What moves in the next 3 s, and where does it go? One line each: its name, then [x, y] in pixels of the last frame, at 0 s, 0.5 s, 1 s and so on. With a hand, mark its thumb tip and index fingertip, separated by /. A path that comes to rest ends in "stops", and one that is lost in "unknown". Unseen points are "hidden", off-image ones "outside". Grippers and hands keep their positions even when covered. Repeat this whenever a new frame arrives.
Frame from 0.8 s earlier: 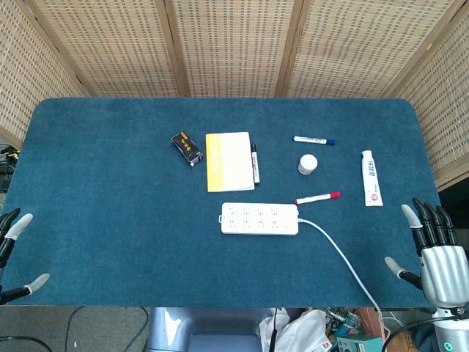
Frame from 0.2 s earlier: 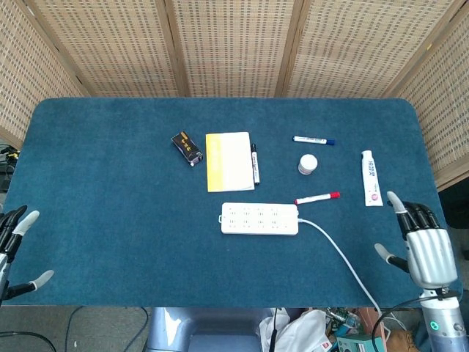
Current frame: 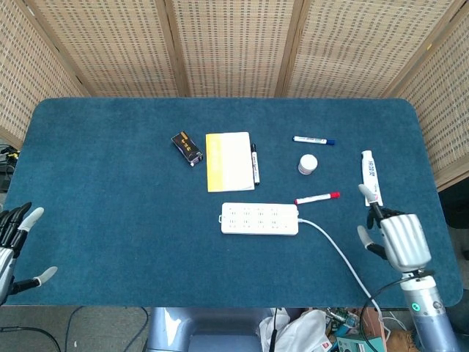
left robot hand: [56, 268]/[42, 209] [59, 261]/[45, 202] stops
right robot hand: [360, 227]/[361, 186] [311, 221]/[298, 202] [305, 226]/[293, 210] [300, 230]/[288, 217] [298, 230]/[287, 217] [296, 230]/[285, 216] [295, 229]/[282, 215]

